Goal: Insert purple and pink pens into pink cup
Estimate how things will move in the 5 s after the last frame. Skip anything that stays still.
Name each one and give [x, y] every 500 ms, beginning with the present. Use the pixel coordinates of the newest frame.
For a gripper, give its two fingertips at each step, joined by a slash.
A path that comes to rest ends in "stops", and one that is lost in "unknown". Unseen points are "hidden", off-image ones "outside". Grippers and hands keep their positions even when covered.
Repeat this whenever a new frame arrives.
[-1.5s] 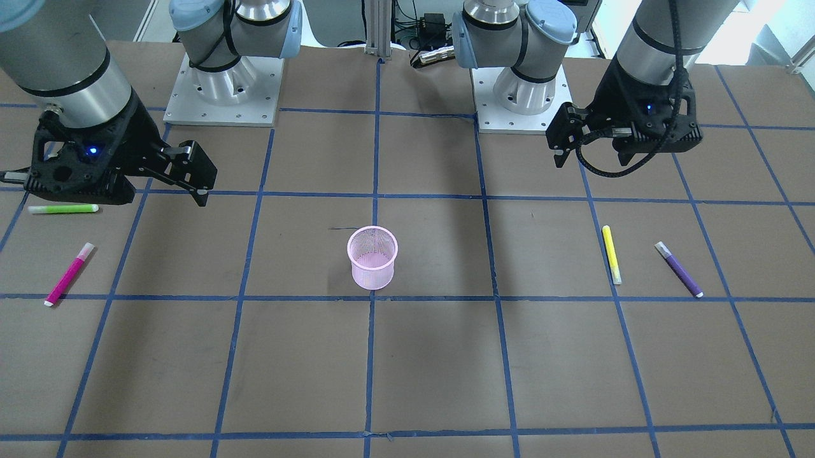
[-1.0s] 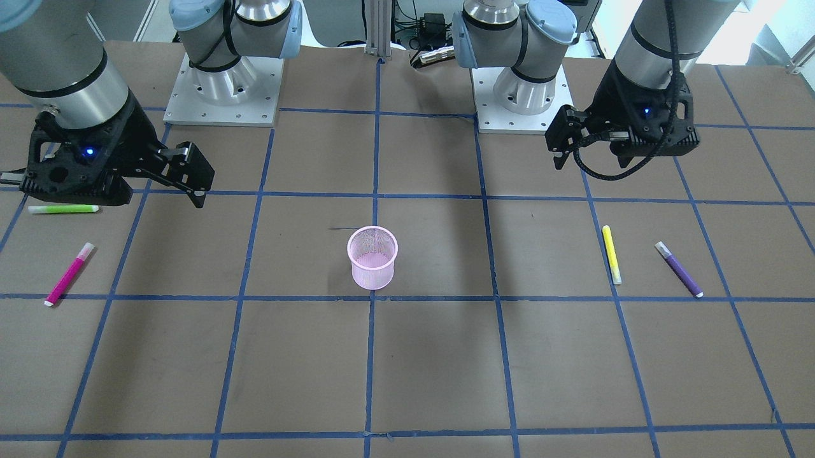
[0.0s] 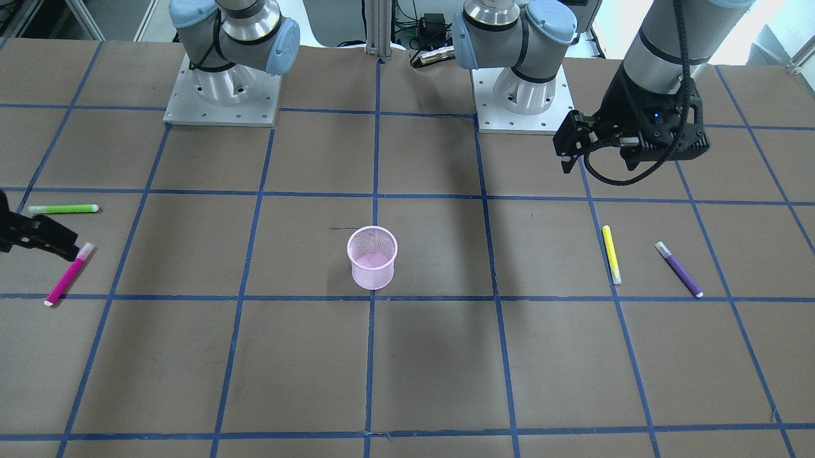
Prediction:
pink pen: [70, 275] [70, 275] [70, 275] [70, 275] [70, 275] [68, 274] [124, 265] [198, 254] [273, 243] [327, 232] [354, 227]
purple pen: [679, 270] [679, 270] [679, 270] [679, 270] [679, 270] [679, 270] [678, 270] [678, 270] [678, 270] [689, 268] [700, 267]
robot's left gripper: [627, 168]/[569, 170] [697, 185]/[649, 199] [736, 219]/[697, 238] [734, 243]/[700, 262] [732, 261]/[700, 280] [724, 271]/[693, 290] [717, 281]/[687, 299] [710, 285]/[685, 300] [697, 290]/[689, 295] [703, 290]/[697, 293] [734, 288]/[728, 292]
robot's right gripper: [70, 255]/[10, 246] [36, 279]/outside [60, 285]/[21, 275] [68, 288]/[35, 278] [71, 287]/[44, 279] [63, 285]/[55, 283] [49, 284]/[40, 282] [114, 270]/[104, 268] [268, 251]/[258, 248] [348, 237]/[340, 234] [348, 240]/[340, 236]

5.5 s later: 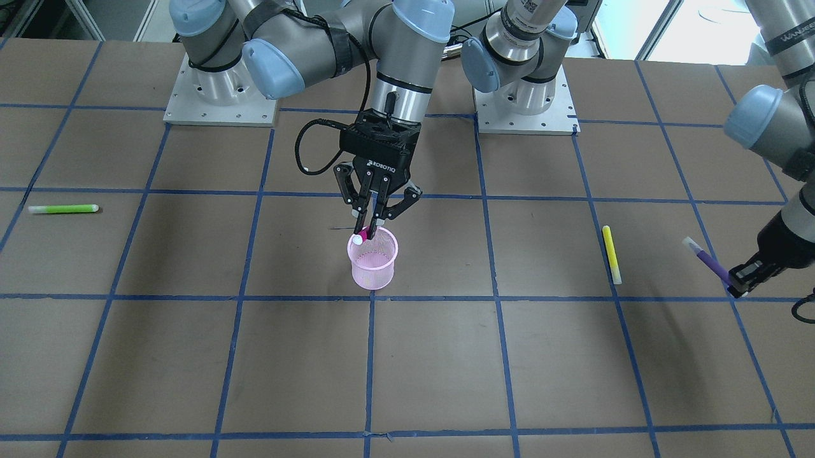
pink pen: [365, 225] [367, 235] [369, 244] [370, 249] [371, 255] stops
purple pen: [712, 266] [710, 267] [708, 269] [705, 271] [701, 273] [695, 281] [676, 294] [620, 300] [543, 292] [462, 277] [415, 264]
robot's left gripper: [740, 291]/[732, 294] [738, 292]/[731, 296] [733, 295]/[726, 298] [731, 296]/[724, 299] [727, 300]/[719, 303] [721, 308]/[712, 311] [710, 321]/[701, 324] [651, 328]/[642, 332] [553, 319]/[544, 323] [469, 300]/[460, 305] [427, 281]/[418, 286]
robot's right gripper: [366, 237]/[357, 234] [364, 245]/[355, 241] [370, 253]/[361, 249] [369, 260]/[361, 256] [370, 263]/[362, 260] [386, 265]/[356, 253] [374, 250]/[320, 237] [286, 223]/[222, 215] [183, 195]/[112, 192] [174, 175]/[106, 172] [199, 172]/[132, 169]

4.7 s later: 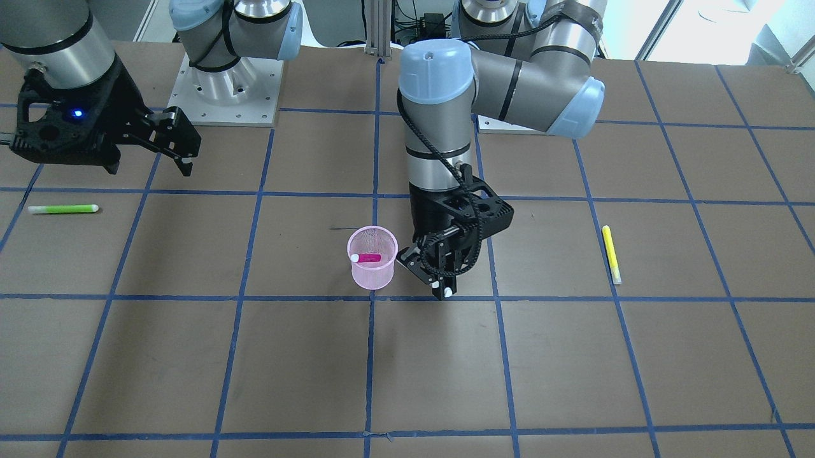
purple pen: [432, 271] [404, 259] [394, 258] [387, 257] [381, 258] stops
robot's left gripper: [450, 292]/[441, 297] [420, 277]/[412, 281] [409, 270]/[401, 274] [406, 272]/[398, 277] [396, 269]/[388, 274] [395, 265]/[380, 272] [409, 251]/[363, 273] [453, 268]/[402, 283] [528, 261]/[473, 268] [590, 232]/[532, 235] [605, 181]/[545, 179]
robot's right gripper: [186, 172]/[118, 169] [201, 172]/[134, 169] [200, 173]/[133, 170] [199, 173]/[133, 169] [200, 172]/[133, 169] [201, 172]/[135, 168] [200, 172]/[134, 168] [201, 170]/[134, 167] [212, 161]/[145, 159] [218, 156]/[150, 157] [213, 154]/[143, 155]

